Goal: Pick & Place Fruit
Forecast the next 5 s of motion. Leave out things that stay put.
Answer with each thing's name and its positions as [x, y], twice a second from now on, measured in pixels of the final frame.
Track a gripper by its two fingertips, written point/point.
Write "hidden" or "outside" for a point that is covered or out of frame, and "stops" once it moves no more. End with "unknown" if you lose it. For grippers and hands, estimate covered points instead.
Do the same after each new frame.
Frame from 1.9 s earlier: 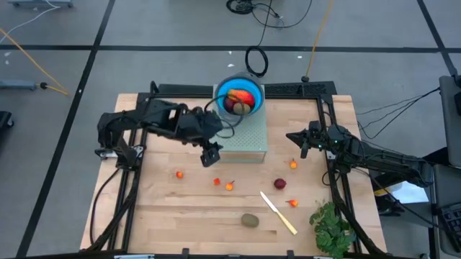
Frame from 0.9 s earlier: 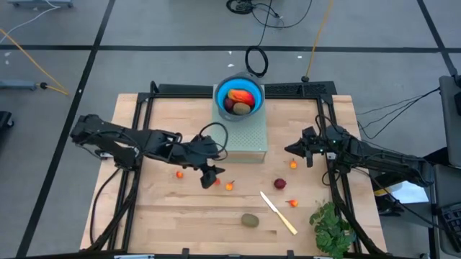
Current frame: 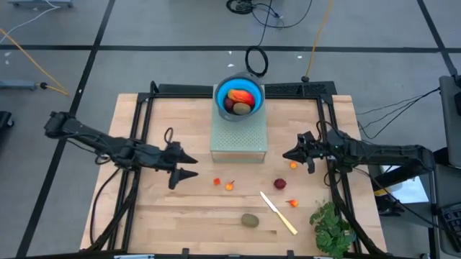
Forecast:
robot's left gripper: [199, 163]/[198, 174] [191, 164]/[189, 175] [188, 163]/[186, 174] [184, 159]/[182, 170] [179, 156]/[176, 168] stops
robot's right gripper: [282, 156]/[282, 156] [280, 162]/[280, 162] [275, 177]/[275, 177] [274, 185]/[274, 185] [275, 187]/[274, 185] [279, 190]/[276, 182] [283, 192]/[279, 180] [282, 191]/[279, 177] [280, 189]/[277, 176] [277, 190]/[275, 178] [277, 189]/[275, 179]

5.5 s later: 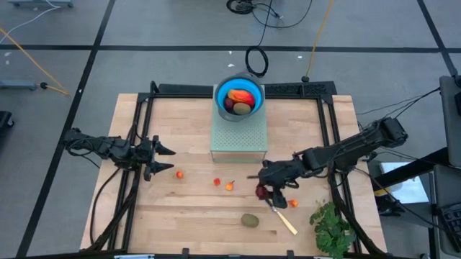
dark red plum: [262, 192] [247, 188] [244, 187] [242, 181] [238, 168] [241, 148] [249, 133] [249, 126] [250, 113] [252, 102] [256, 91]
robot's right gripper: [259, 199]/[257, 189] [244, 196]/[240, 187] [242, 191]/[238, 183] [243, 194]/[238, 182] [236, 174]/[235, 161] [236, 151]/[238, 141] [245, 134]/[247, 126] [244, 128]/[250, 118] [244, 115]/[252, 106] [245, 105]/[250, 98] [252, 90]/[257, 85]

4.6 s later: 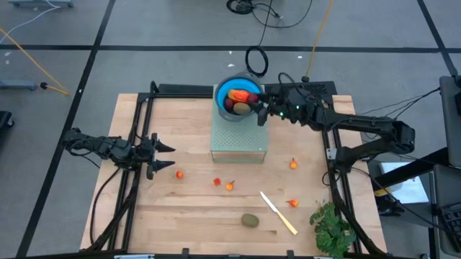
dark red plum: [253, 99] [257, 89] [254, 93] [251, 97] [249, 100] stops
robot's left gripper: [176, 151]/[175, 163] [175, 147]/[176, 159] [174, 142]/[176, 153] stops
robot's right gripper: [247, 101]/[252, 95] [251, 89]/[256, 84] [240, 90]/[246, 85] [243, 100]/[248, 94] [243, 103]/[248, 97] [243, 104]/[248, 97] [243, 104]/[249, 95] [248, 98]/[254, 88] [257, 112]/[260, 102] [264, 133]/[264, 127] [276, 141]/[276, 141]

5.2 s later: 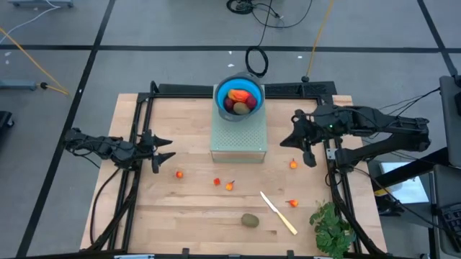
robot's right gripper: [281, 145]/[281, 144] [291, 154]/[291, 154] [295, 164]/[295, 164] [297, 164]/[297, 164] [299, 164]/[299, 164] [299, 163]/[300, 163] [297, 162]/[302, 162] [293, 161]/[303, 162] [291, 164]/[301, 165] stops

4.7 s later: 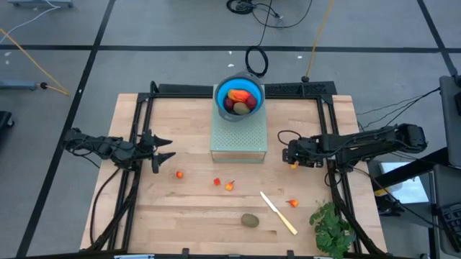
small red-orange cherry: [293, 165] [294, 165] [290, 164] [285, 163] [280, 163] [278, 167] [285, 166] [287, 167] [287, 167] [285, 163] [283, 145]
robot's right gripper: [288, 163]/[298, 165] [290, 163]/[298, 166] [292, 164]/[297, 165] [280, 162]/[283, 163] [276, 162]/[278, 161] [276, 169]/[275, 167] [285, 167]/[282, 164] [288, 168]/[284, 165] [287, 170]/[284, 163] [287, 169]/[285, 163] [281, 146]/[281, 140]

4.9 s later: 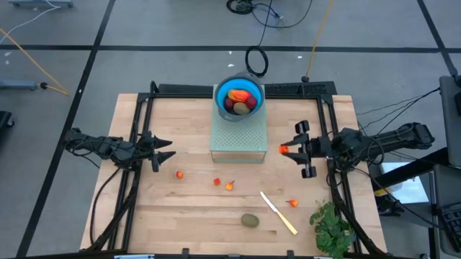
small red-orange cherry: [283, 149] [281, 130] [274, 110] [260, 94] [252, 87] [249, 86] [249, 88] stops
robot's left gripper: [173, 143]/[176, 153] [173, 143]/[176, 152] [173, 143]/[176, 152] [173, 141]/[176, 150] [170, 135]/[175, 144] stops
robot's right gripper: [283, 151]/[282, 145] [280, 131]/[280, 126] [272, 111]/[274, 107] [256, 93]/[258, 90] [245, 82]/[248, 79] [244, 86]/[247, 83] [246, 90]/[249, 87] [245, 91]/[249, 87] [247, 87]/[250, 83] [254, 98]/[255, 98] [259, 114]/[259, 114]

